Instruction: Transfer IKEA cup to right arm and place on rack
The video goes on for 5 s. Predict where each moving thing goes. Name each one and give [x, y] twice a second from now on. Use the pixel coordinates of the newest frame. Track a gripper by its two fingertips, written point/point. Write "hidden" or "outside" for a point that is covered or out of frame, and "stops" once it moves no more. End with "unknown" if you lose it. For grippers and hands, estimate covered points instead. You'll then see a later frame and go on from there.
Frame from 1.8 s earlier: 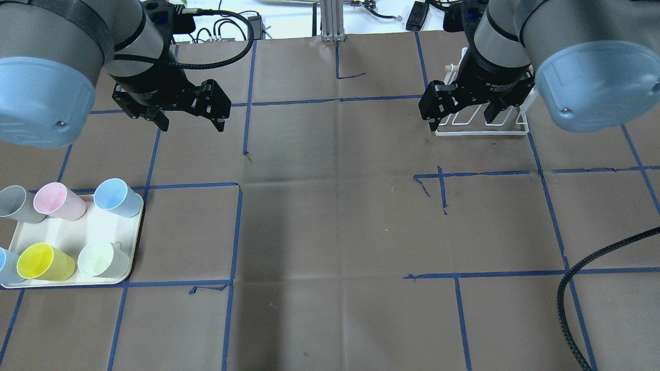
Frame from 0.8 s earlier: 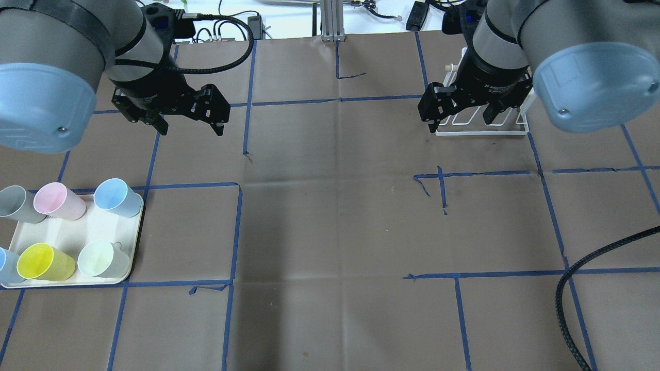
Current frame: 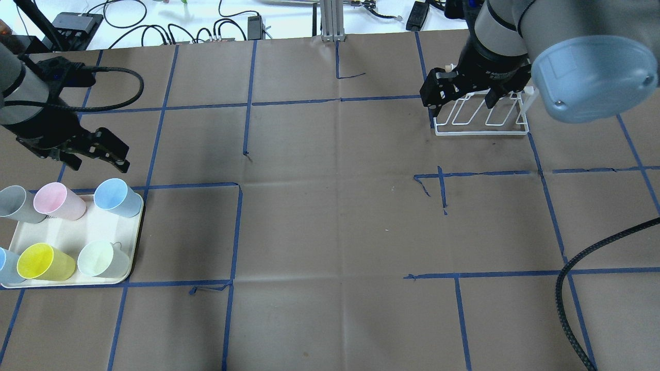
light blue cup: [118, 199] [118, 199] [118, 199] [118, 199] [118, 199] [116, 200] [93, 187] [64, 147] [105, 97] [184, 55] [253, 55]
robot's left gripper: [80, 166]/[125, 168] [64, 171]/[106, 173] [94, 189]/[133, 190] [106, 199]/[143, 200] [108, 200]/[141, 201] [120, 200]/[129, 200] [104, 185]/[105, 185] [60, 141]/[61, 141] [107, 92]/[108, 92] [186, 50]/[187, 50] [254, 55]/[254, 55]
robot's right gripper: [434, 113]/[484, 106] [435, 117]/[485, 111] [435, 119]/[484, 112] [435, 119]/[484, 112] [435, 119]/[484, 112] [435, 119]/[484, 112] [433, 119]/[483, 112] [423, 94]/[472, 92] [388, 73]/[429, 93] [373, 42]/[395, 87] [375, 57]/[379, 108]

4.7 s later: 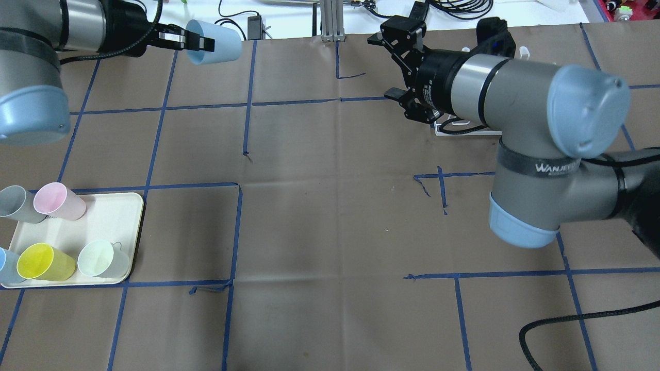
light blue cup: [214, 43] [275, 61] [307, 74] [336, 86] [356, 94] stops
robot's left gripper: [213, 45]/[214, 45] [273, 69]/[273, 69] [307, 86]/[307, 86] [342, 105]/[343, 106] [350, 111]/[351, 111] [351, 111]/[351, 111] [351, 111]/[352, 112] [351, 111]/[352, 111] [351, 109]/[351, 110] [348, 103]/[351, 107] [332, 94]/[352, 115]
robot's right gripper: [373, 42]/[387, 91] [375, 61]/[378, 112] [376, 66]/[378, 116] [374, 71]/[377, 119] [372, 75]/[376, 122] [370, 71]/[374, 118] [366, 68]/[370, 114] [361, 64]/[366, 110] [358, 70]/[361, 105] stops

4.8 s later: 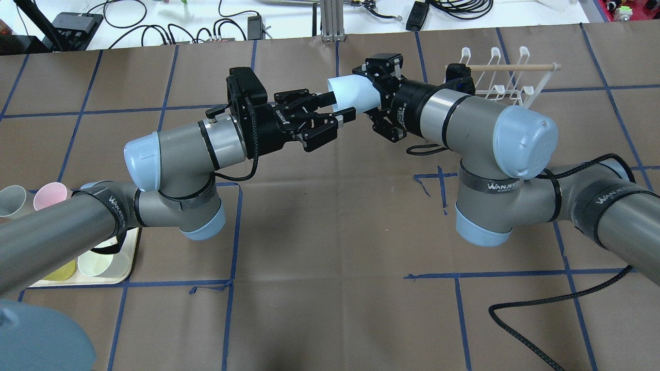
light blue cup: [356, 94] [357, 86] [390, 69] [429, 51] [460, 37] [474, 25] [472, 22] [467, 33] [464, 46] [460, 59] [459, 64]
robot's left gripper: [340, 96]/[354, 111] [307, 84]/[330, 106] [254, 62]/[275, 78] [221, 43]/[248, 42] [210, 79]/[246, 73] [179, 120]/[224, 117] [164, 139]/[213, 137] [135, 168]/[186, 167] [66, 210]/[115, 211] [40, 238]/[85, 240] [69, 244]/[109, 246]
robot's right gripper: [357, 71]/[360, 104] [358, 63]/[361, 96] [387, 37]/[392, 69] [426, 23]/[443, 43] [457, 17]/[482, 26] [467, 0]/[495, 2] outside [457, 17]/[483, 18] [454, 30]/[480, 31] [451, 30]/[487, 31] [454, 12]/[491, 15]

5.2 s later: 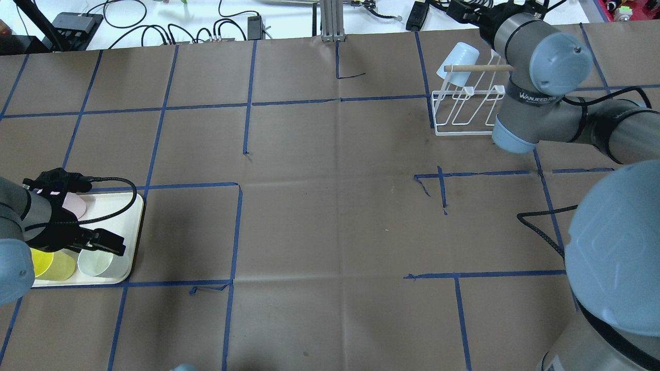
white cup: [103, 260] [103, 260] [103, 260] [98, 262] [78, 239] [41, 188] [81, 100] [159, 43] [227, 27] [272, 43] [303, 60]
robot's left gripper: [81, 248]/[121, 250] [92, 256]/[130, 258] [92, 261]/[127, 262] [107, 263]/[115, 263] [93, 243]/[94, 243] [49, 187]/[50, 187] [77, 93]/[78, 94] [159, 36]/[160, 36] [228, 31]/[228, 31] [270, 60]/[270, 60] [301, 74]/[301, 75]
robot's right gripper: [455, 2]/[492, 11] outside/[482, 20] [449, 5]/[463, 46] [430, 18]/[432, 65] [427, 23]/[429, 70] [427, 23]/[428, 70] [426, 23]/[428, 70] [426, 25]/[428, 71] [425, 31]/[427, 77] [421, 36]/[423, 81] [405, 39]/[405, 85]

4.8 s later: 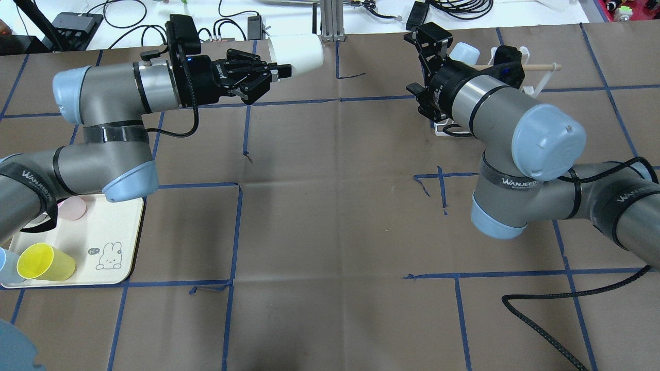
white cup: [296, 55] [315, 69] [333, 82] [345, 87] [346, 88] [346, 88] [346, 88] [346, 88] [345, 89] [348, 86] [374, 73]
robot's left gripper: [290, 69]/[291, 69] [314, 89]/[314, 90] [327, 99]/[328, 100] [340, 104]/[340, 105] [341, 105]/[341, 106] [341, 104]/[342, 105] [341, 104]/[341, 105] [341, 104]/[341, 105] [339, 99]/[343, 105] [326, 87]/[342, 112] [274, 65]/[293, 90]
robot's right gripper: [409, 37]/[411, 84] [387, 45]/[387, 93] [370, 54]/[369, 101] [367, 57]/[366, 103] [363, 60]/[363, 105] [356, 62]/[357, 107] [351, 61]/[352, 107] [347, 67]/[349, 101] [347, 68]/[349, 102] [347, 67]/[349, 101] [374, 49]/[375, 83]

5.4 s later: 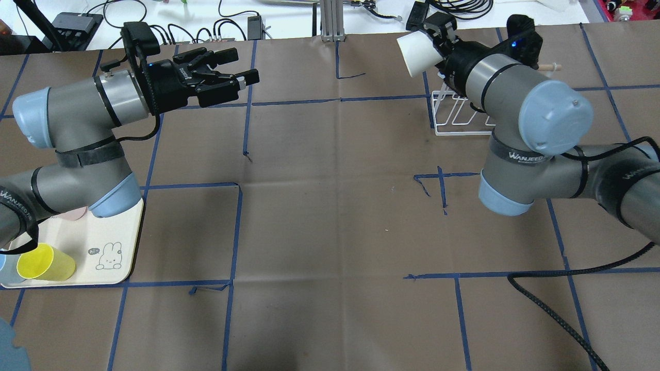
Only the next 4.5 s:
white cup: [422, 50] [491, 33] [529, 21] [534, 21] [531, 29] [526, 39] [521, 48] [515, 58] [511, 64] [511, 64]
robot's left gripper: [238, 54]/[258, 74] [195, 57]/[226, 63] [193, 82]/[230, 81] [175, 115]/[219, 111] [156, 132]/[206, 128] stops
robot's right gripper: [423, 26]/[432, 56] [480, 13]/[510, 20] [523, 3]/outside [523, 6]/outside [517, 15]/[547, 9] [510, 32]/[539, 27] [508, 38]/[537, 34] [507, 33]/[547, 27] [523, 4]/outside outside

